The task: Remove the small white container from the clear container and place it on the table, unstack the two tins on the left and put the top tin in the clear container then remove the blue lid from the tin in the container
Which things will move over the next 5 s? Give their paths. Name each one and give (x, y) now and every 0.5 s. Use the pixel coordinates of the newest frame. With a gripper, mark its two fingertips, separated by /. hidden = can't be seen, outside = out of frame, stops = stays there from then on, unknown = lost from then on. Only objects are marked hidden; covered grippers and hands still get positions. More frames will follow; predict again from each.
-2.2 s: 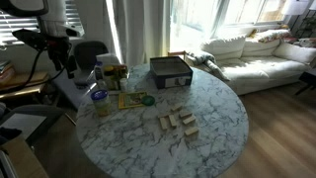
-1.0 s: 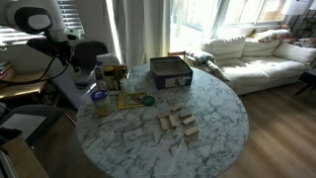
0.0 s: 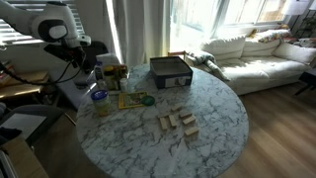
small white container: (101, 86) (101, 86) (101, 86) (101, 86) (101, 86) (102, 86) (103, 80) (105, 64) (107, 55) (115, 60) (123, 78)
gripper: (88, 73)/(77, 68) (99, 76)/(89, 72) (103, 79)/(95, 76) (105, 80)/(96, 77) (105, 83)/(98, 80) (103, 83)/(99, 82) (103, 78)/(99, 77) (105, 55)/(101, 55) (107, 49)/(103, 49) (115, 52)/(111, 52) (126, 71)/(123, 70)

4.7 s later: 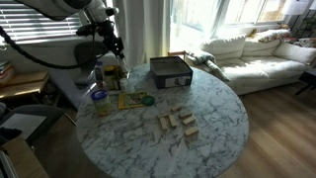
small white container: (123, 64) (123, 91) (125, 102) (127, 110) stops
gripper: (123, 58)/(119, 58) (124, 85)/(121, 83) (125, 99)/(123, 97) (127, 109)/(125, 105) (126, 111)/(126, 105) (127, 106)/(125, 96) (114, 99)/(111, 90) (108, 99)/(104, 90) (105, 98)/(101, 89) (101, 99)/(97, 91) (100, 99)/(96, 91)

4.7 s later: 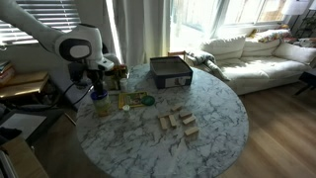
gripper: (100, 99)/(96, 91) (100, 99)/(96, 91) (100, 100)/(96, 92) (100, 101)/(96, 92) (99, 102)/(95, 94) (96, 104)/(92, 97) (96, 105)/(92, 98) (99, 106)/(95, 98) (102, 106)/(98, 99) stops

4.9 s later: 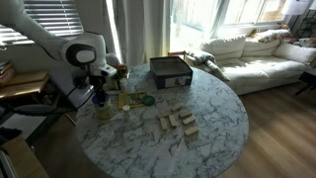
green-labelled tin: (102, 104) (99, 91) (96, 78) (94, 69) (97, 74) (98, 78) (98, 80) (99, 83) (100, 87) stops
blue lid: (101, 98) (97, 86) (94, 73) (91, 64) (95, 68) (96, 73) (96, 75) (97, 74) (97, 72) stops
gripper: (102, 107)/(98, 99) (104, 101)/(99, 94) (101, 79)/(92, 74) (98, 70)/(87, 67) (102, 74)/(90, 72) (102, 77)/(90, 76) (103, 79)/(90, 78) (103, 80)/(91, 78) (104, 79)/(92, 77) (105, 77)/(93, 76) (106, 76)/(94, 75)

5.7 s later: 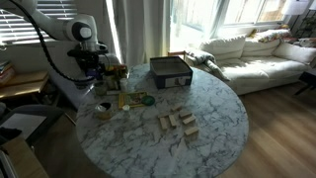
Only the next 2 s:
blue lid: (95, 71) (93, 68) (94, 64) (98, 61) (97, 58)
gripper: (101, 79)/(89, 77) (101, 75)/(89, 74) (104, 70)/(92, 68) (109, 66)/(95, 63) (110, 64)/(95, 60)

